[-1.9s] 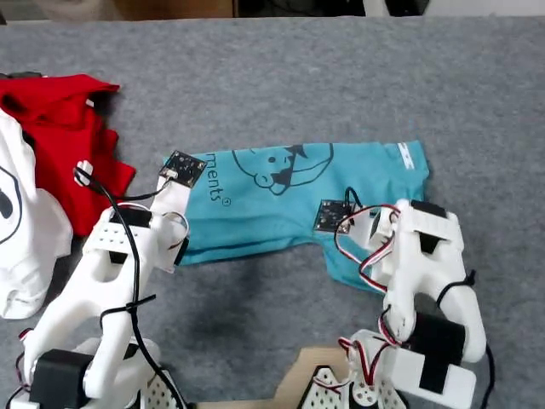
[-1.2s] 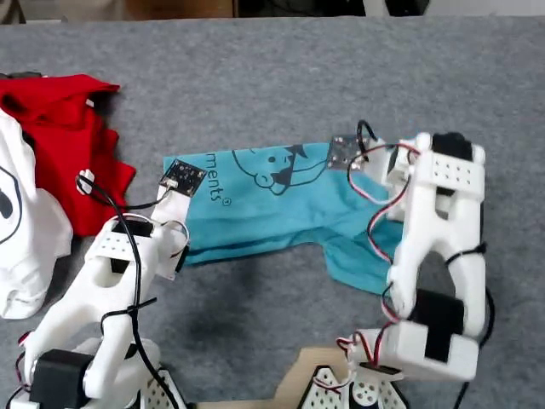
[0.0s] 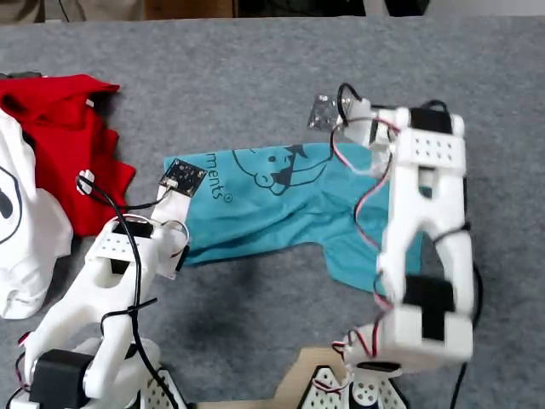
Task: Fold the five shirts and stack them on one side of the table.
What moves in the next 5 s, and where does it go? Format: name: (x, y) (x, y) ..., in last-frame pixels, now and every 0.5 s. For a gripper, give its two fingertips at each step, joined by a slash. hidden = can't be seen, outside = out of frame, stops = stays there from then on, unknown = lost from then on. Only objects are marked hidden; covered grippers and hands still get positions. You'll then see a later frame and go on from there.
teal printed t-shirt: (305, 207) (305, 207) (305, 207) (305, 207) (305, 206) (303, 202) (297, 193) (294, 189) stops
left gripper: (176, 257)/(182, 257) (176, 257)/(182, 257) (176, 257)/(182, 257) (176, 257)/(182, 257) (176, 257)/(182, 257) (176, 257)/(182, 257) (177, 257)/(183, 257) (177, 257)/(183, 257) (177, 257)/(183, 257) (185, 246)/(193, 247) (199, 252)/(209, 253)
right gripper: (387, 173)/(392, 151) (375, 274)/(380, 249) (376, 278)/(379, 261) (377, 281)/(379, 273) (383, 269)/(384, 263) (393, 228)/(394, 222) (396, 175)/(397, 169) (390, 150)/(390, 144) (385, 151)/(389, 141) (394, 181)/(408, 164) (390, 184)/(401, 172)

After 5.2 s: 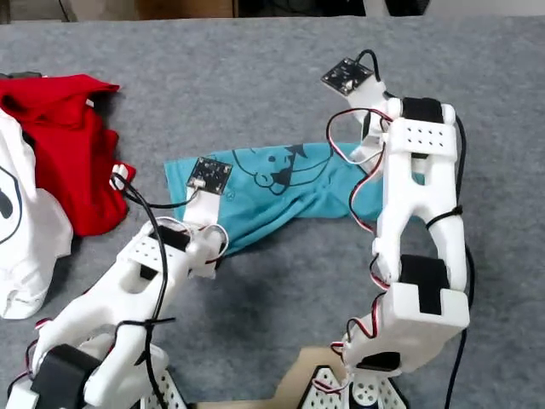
left gripper: (203, 262)/(213, 263) (192, 269)/(200, 272) (191, 255)/(199, 257) (189, 227)/(197, 228) (184, 210)/(191, 211) (181, 200)/(188, 200) (181, 200)/(188, 200) (181, 200)/(188, 200) (181, 200)/(188, 200) (155, 185)/(175, 174) (156, 203)/(182, 193)
right gripper: (385, 180)/(393, 171) (373, 179)/(379, 173) (372, 166)/(378, 160) (371, 156)/(377, 151) (368, 150)/(374, 145) (365, 151)/(371, 146) (361, 149)/(367, 144) (341, 170)/(347, 165) (339, 171)/(345, 166) (370, 145)/(378, 144) (393, 142)/(401, 143)

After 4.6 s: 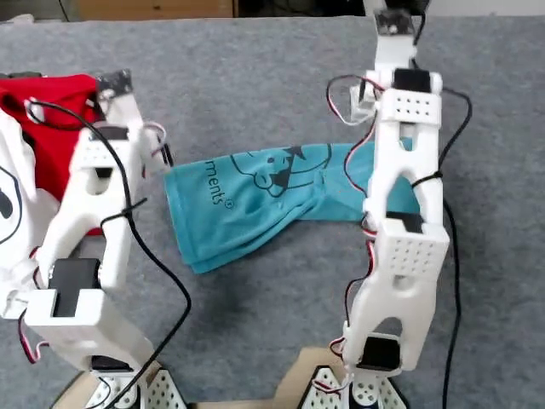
teal printed t-shirt: (289, 194) (289, 194) (288, 194) (288, 194) (265, 193) (264, 185) (305, 184) (318, 182) (323, 182) stops
left gripper: (148, 181)/(171, 168) (158, 209)/(185, 200) (167, 217)/(189, 211) (175, 212)/(187, 210) (152, 197)/(159, 195) (167, 144)/(174, 143) (291, 157)/(297, 157) (342, 167)/(349, 167) (357, 170)/(365, 170) (349, 168)/(362, 168) (290, 172)/(300, 170)
right gripper: (378, 139)/(387, 139) (397, 143)/(405, 144) (404, 144)/(412, 146) (404, 144)/(412, 146) (407, 144)/(415, 146) (427, 146)/(434, 148) (445, 154)/(453, 158) (449, 155)/(457, 159) (452, 156)/(459, 159) (452, 156)/(460, 159) (436, 151)/(444, 154)

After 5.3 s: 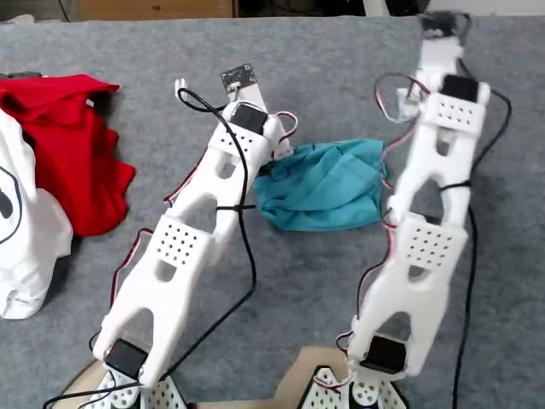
left gripper: (261, 175)/(269, 171) (247, 164)/(254, 161) (247, 165)/(254, 162) (246, 163)/(253, 159) (218, 147)/(225, 143) (179, 130)/(185, 125) (180, 134)/(187, 130) (182, 139)/(188, 134) stops
right gripper: (417, 143)/(425, 144) (342, 150)/(349, 145) (332, 148)/(338, 143) (327, 143)/(334, 138) (327, 142)/(334, 137) (325, 149)/(331, 144) (332, 152)/(338, 147) (339, 155)/(346, 150) (339, 168)/(346, 162) (335, 186)/(342, 180) (359, 217)/(367, 212)

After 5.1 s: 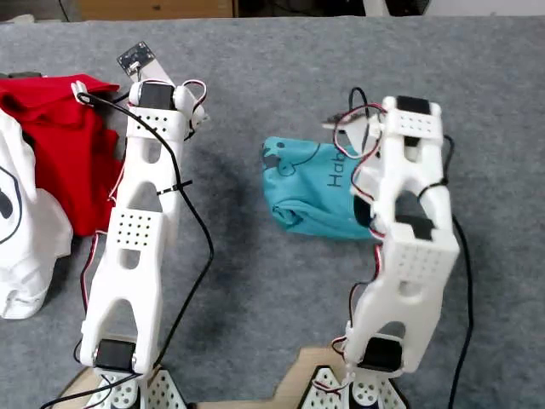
left gripper: (182, 141)/(189, 136) (182, 141)/(189, 136) (257, 170)/(264, 170) (278, 201)/(285, 201) (275, 215)/(282, 215) (263, 184)/(270, 183) (257, 162)/(264, 161) (263, 170)/(270, 170) (268, 175)/(274, 174) (266, 172)/(273, 172) (267, 198)/(274, 199)
right gripper: (365, 224)/(374, 219) (374, 188)/(381, 183) (375, 161)/(382, 156) (367, 158)/(374, 153) (364, 158)/(371, 153) (375, 148)/(382, 143) (380, 158)/(387, 153) (369, 203)/(376, 198) (365, 234)/(372, 229) (388, 187)/(395, 181) (380, 160)/(387, 155)

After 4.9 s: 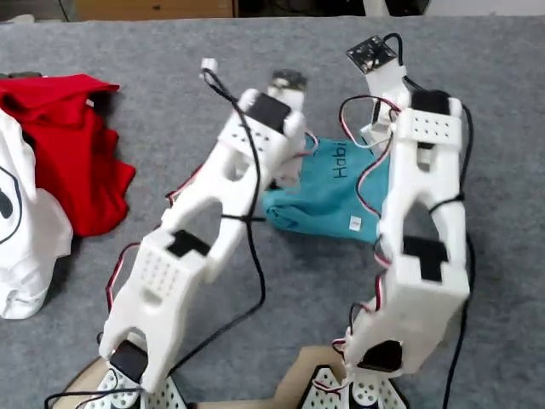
left gripper: (267, 190)/(274, 191) (264, 231)/(271, 232) (268, 190)/(275, 191) (282, 200)/(289, 201) (278, 212)/(284, 213) (282, 226)/(289, 227) (289, 237)/(296, 238) (273, 216)/(280, 216) (262, 194)/(269, 194) (264, 186)/(271, 186) (266, 179)/(273, 178)
right gripper: (383, 159)/(390, 154) (369, 161)/(376, 156) (369, 161)/(376, 156) (369, 161)/(376, 156) (369, 161)/(376, 156) (369, 161)/(376, 156) (368, 161)/(375, 156) (368, 161)/(375, 156) (372, 156)/(379, 151) (378, 147)/(385, 142) (385, 139)/(392, 134)

